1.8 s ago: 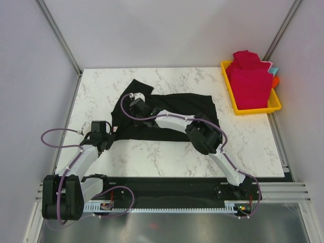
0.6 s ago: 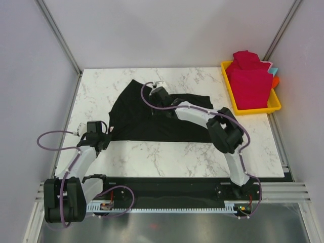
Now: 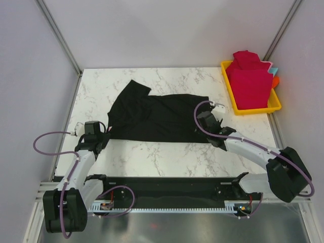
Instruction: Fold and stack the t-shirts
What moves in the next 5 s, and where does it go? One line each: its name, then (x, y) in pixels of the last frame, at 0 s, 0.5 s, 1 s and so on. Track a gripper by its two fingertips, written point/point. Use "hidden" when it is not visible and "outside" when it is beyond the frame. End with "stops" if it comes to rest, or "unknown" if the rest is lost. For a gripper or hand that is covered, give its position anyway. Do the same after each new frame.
black t-shirt: (159, 116) (159, 116) (160, 118) (161, 120) stops
robot's left gripper: (107, 138)/(107, 138) (107, 139)/(107, 139) (108, 141)/(108, 141) (102, 141)/(103, 138) (100, 140)/(108, 128) (107, 108)/(116, 96) (111, 88)/(121, 78) (116, 85)/(125, 77) (129, 83)/(139, 79) (129, 86)/(138, 83) (132, 85)/(135, 84)
robot's right gripper: (198, 126)/(208, 129) (209, 133)/(218, 138) (216, 137)/(216, 137) (219, 137)/(221, 138) (215, 123)/(221, 126) (200, 101)/(209, 104) (203, 101)/(212, 103) (206, 101)/(207, 101) stops

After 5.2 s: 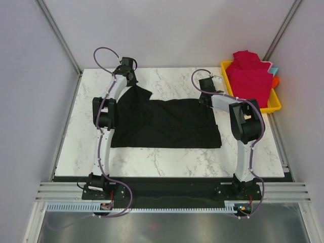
black t-shirt: (161, 122) (161, 122) (161, 122) (161, 122) (161, 122) (162, 125) (164, 128) (164, 130) stops
robot's left gripper: (134, 85)/(134, 85) (134, 86)/(134, 86) (130, 79)/(130, 79) (128, 80)/(128, 80) (127, 84)/(127, 84) (125, 92)/(125, 92) (120, 103)/(120, 103) (121, 111)/(121, 111) (120, 120)/(120, 120) (120, 127)/(120, 127) (116, 130)/(130, 131)
robot's right gripper: (205, 101)/(206, 101) (205, 101)/(206, 101) (208, 100)/(209, 100) (211, 100)/(212, 100) (212, 103)/(213, 103) (211, 109)/(212, 109) (212, 111)/(213, 112) (214, 116)/(215, 117) (215, 122)/(217, 123) (212, 120)/(222, 124) (209, 120)/(219, 123)

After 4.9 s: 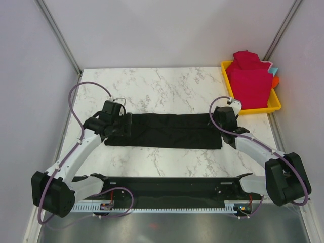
robot's left gripper: (115, 130)/(130, 131) (119, 117)/(128, 115) (126, 123)/(130, 121) (120, 121)/(124, 118) stops
robot's right gripper: (210, 119)/(221, 124) (173, 122)/(180, 121) (143, 121)/(148, 121) (137, 119)/(142, 119) (134, 121)/(139, 120) (135, 123)/(137, 123) (139, 132)/(143, 130) (140, 131)/(145, 129) (130, 123)/(136, 120) (127, 131)/(131, 129) (130, 139)/(133, 136)

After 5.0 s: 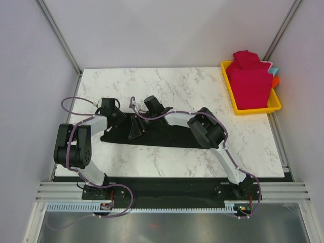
black t-shirt: (161, 130) (161, 130) (161, 130) (161, 130) (161, 130) (162, 130) (164, 126) (159, 123) (154, 118) stops
robot's left gripper: (122, 121)/(126, 117) (122, 121)/(126, 117) (121, 122)/(128, 114) (116, 130)/(126, 119) (116, 143)/(124, 132) (113, 145)/(118, 136) (118, 128)/(118, 128) (131, 94)/(131, 94) (141, 81)/(142, 80) (134, 87)/(142, 79) (129, 77)/(137, 71)
robot's right gripper: (130, 139)/(133, 136) (138, 146)/(141, 142) (158, 126)/(167, 122) (199, 113)/(211, 115) (207, 116)/(217, 119) (209, 116)/(209, 116) (210, 120)/(210, 120) (201, 142)/(202, 142) (179, 142)/(192, 143) (170, 131)/(180, 129) (170, 139)/(176, 138)

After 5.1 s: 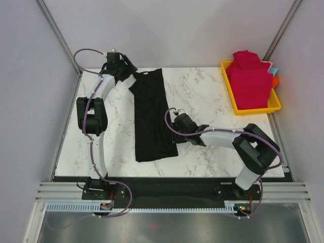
black t-shirt: (154, 117) (154, 121) stops
robot's left gripper: (130, 76)/(137, 70) (154, 80)/(160, 77) (159, 84)/(163, 81) (159, 83)/(163, 80) (159, 83)/(165, 78) (147, 90)/(159, 82) (125, 145)/(136, 138) (129, 161)/(137, 157) (133, 163)/(137, 161) (134, 165)/(138, 163) (138, 164)/(138, 164)
robot's right gripper: (170, 140)/(175, 139) (174, 149)/(174, 149) (175, 154)/(175, 154) (177, 161)/(177, 161) (176, 159)/(180, 159) (174, 158)/(180, 157) (174, 162)/(179, 161) (179, 164)/(179, 164) (178, 165)/(178, 165) (176, 163)/(176, 163) (175, 162)/(175, 162)

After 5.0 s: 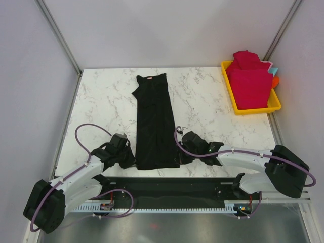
black t-shirt: (155, 124) (155, 124) (155, 124) (155, 122) (154, 112) (154, 106) (154, 103) stops
robot's left gripper: (138, 164)/(138, 164) (139, 160)/(139, 160) (139, 160)/(139, 160) (140, 157)/(140, 157) (138, 136)/(138, 136) (139, 116)/(139, 116) (139, 105)/(139, 105) (134, 111)/(143, 100) (134, 130)/(143, 121) (136, 130)/(142, 124) (137, 131)/(141, 127)
robot's right gripper: (175, 161)/(175, 161) (171, 159)/(178, 157) (174, 159)/(177, 158) (174, 156)/(174, 156) (173, 134)/(173, 134) (171, 113)/(171, 113) (170, 102)/(170, 102) (171, 102)/(181, 104) (175, 118)/(183, 119) (173, 122)/(179, 123) (175, 124)/(175, 124)

